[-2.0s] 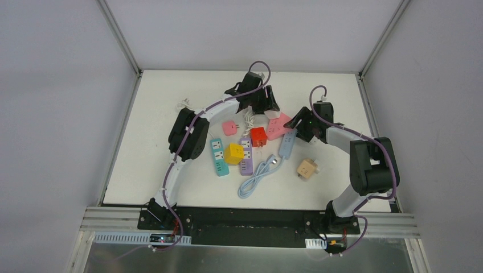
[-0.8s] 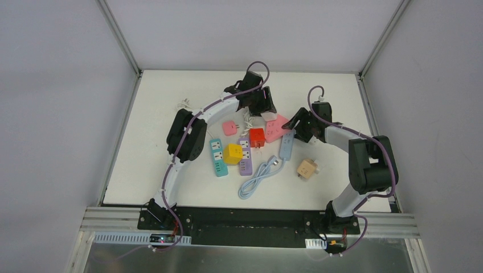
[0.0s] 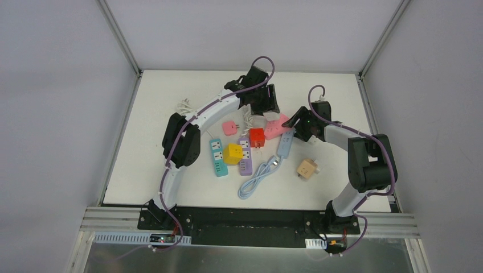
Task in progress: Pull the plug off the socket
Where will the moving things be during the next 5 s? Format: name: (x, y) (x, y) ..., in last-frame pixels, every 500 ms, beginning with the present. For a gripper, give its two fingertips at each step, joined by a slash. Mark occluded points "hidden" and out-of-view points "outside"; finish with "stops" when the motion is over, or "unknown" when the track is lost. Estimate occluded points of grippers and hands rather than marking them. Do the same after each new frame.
white cube plug adapter: (272, 114) (250, 117) (208, 148) (197, 164) (190, 167) (184, 168) stops
pink triangular socket: (276, 126) (277, 125) (279, 124) (281, 126) (281, 126) (281, 126) (281, 125) (281, 124) (286, 128) (285, 123) (291, 115)
light blue power strip: (286, 141) (287, 142) (288, 143) (291, 144) (290, 144) (290, 144) (288, 143) (289, 143) (294, 145) (293, 141) (295, 135)
robot's left gripper: (269, 113)/(280, 111) (241, 114)/(252, 112) (199, 155)/(210, 152) (196, 164)/(207, 161) (181, 165)/(200, 159) (176, 151)/(196, 145) (221, 130)/(237, 126) (265, 125)/(279, 123) (270, 123)/(285, 117) (270, 126)/(284, 117) (281, 117)/(286, 111)
robot's right gripper: (285, 126)/(294, 135) (286, 126)/(295, 135) (287, 126)/(297, 135) (290, 133)/(302, 144) (288, 142)/(300, 153) (288, 143)/(297, 152) (287, 145)/(289, 147) (290, 147)/(292, 149) (293, 146)/(295, 149) (293, 143)/(294, 146) (295, 138)/(296, 141)

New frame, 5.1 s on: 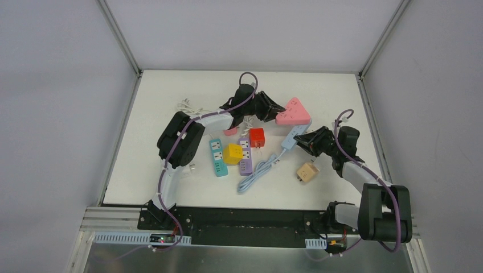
pink triangular socket: (293, 113) (287, 124) (286, 124) (288, 110) (288, 106) (286, 108) (288, 123) (287, 122) (285, 119) stops
light blue power strip: (296, 133) (293, 141) (293, 141) (294, 129) (291, 128) (289, 130) (292, 145) (290, 145) (288, 143) stops
robot's left gripper: (283, 113)/(286, 109) (288, 111)/(290, 108) (275, 121)/(282, 112) (275, 113)/(281, 102) (281, 112)/(283, 103) (283, 115)/(284, 111) (286, 129)/(288, 125) (286, 128)/(288, 125) (285, 126)/(287, 123) (284, 125)/(286, 121) (284, 122)/(286, 119)

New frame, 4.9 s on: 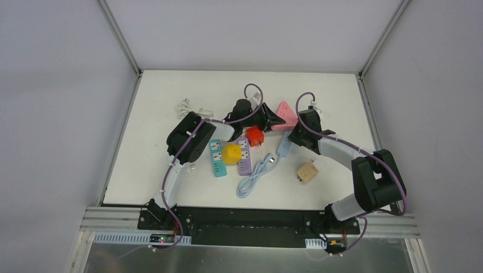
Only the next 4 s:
pink triangular socket: (284, 118) (284, 118) (282, 115) (269, 109) (228, 103) (226, 102) (225, 107) stops
robot's left gripper: (284, 124)/(286, 121) (284, 124)/(286, 121) (280, 121)/(282, 118) (263, 113)/(265, 110) (222, 111)/(223, 108) (225, 105)/(227, 101) (218, 117)/(228, 106) (205, 108)/(221, 97) (170, 128)/(192, 123)
robot's right gripper: (288, 138)/(289, 138) (287, 137)/(288, 137) (286, 141)/(289, 143) (290, 126)/(297, 132) (288, 134)/(295, 139) (288, 133)/(295, 139) (288, 133)/(296, 139) (289, 130)/(303, 140) (321, 118)/(339, 131)

